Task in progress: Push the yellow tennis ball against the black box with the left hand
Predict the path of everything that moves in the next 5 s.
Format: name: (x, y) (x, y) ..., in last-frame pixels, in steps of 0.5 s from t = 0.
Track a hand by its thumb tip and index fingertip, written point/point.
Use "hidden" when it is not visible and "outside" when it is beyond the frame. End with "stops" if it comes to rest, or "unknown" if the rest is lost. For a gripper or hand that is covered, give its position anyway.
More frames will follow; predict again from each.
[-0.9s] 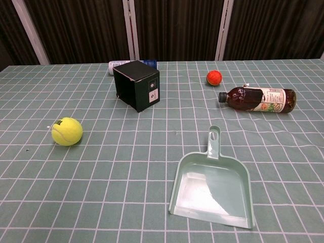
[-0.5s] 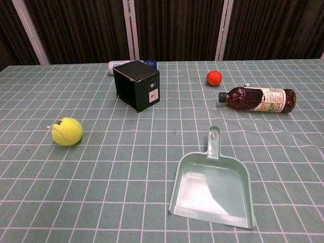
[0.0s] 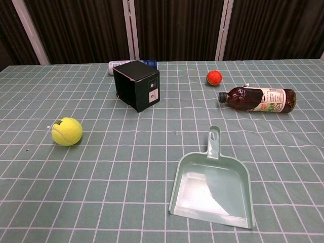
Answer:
yellow tennis ball: (67, 132) (67, 132) (67, 132) (68, 130) (73, 122) (73, 121) (81, 120) (95, 117) (114, 109) (122, 104) (125, 101)
five-fingered robot hand: outside (15, 168)/(17, 161) (31, 159)/(33, 153) (45, 159)/(48, 151) (49, 151)/(52, 143) (45, 147)/(48, 140) (55, 144)/(59, 136) (71, 143)/(78, 134) (87, 137)/(100, 121) (100, 130)/(113, 113) (106, 127)/(119, 109)

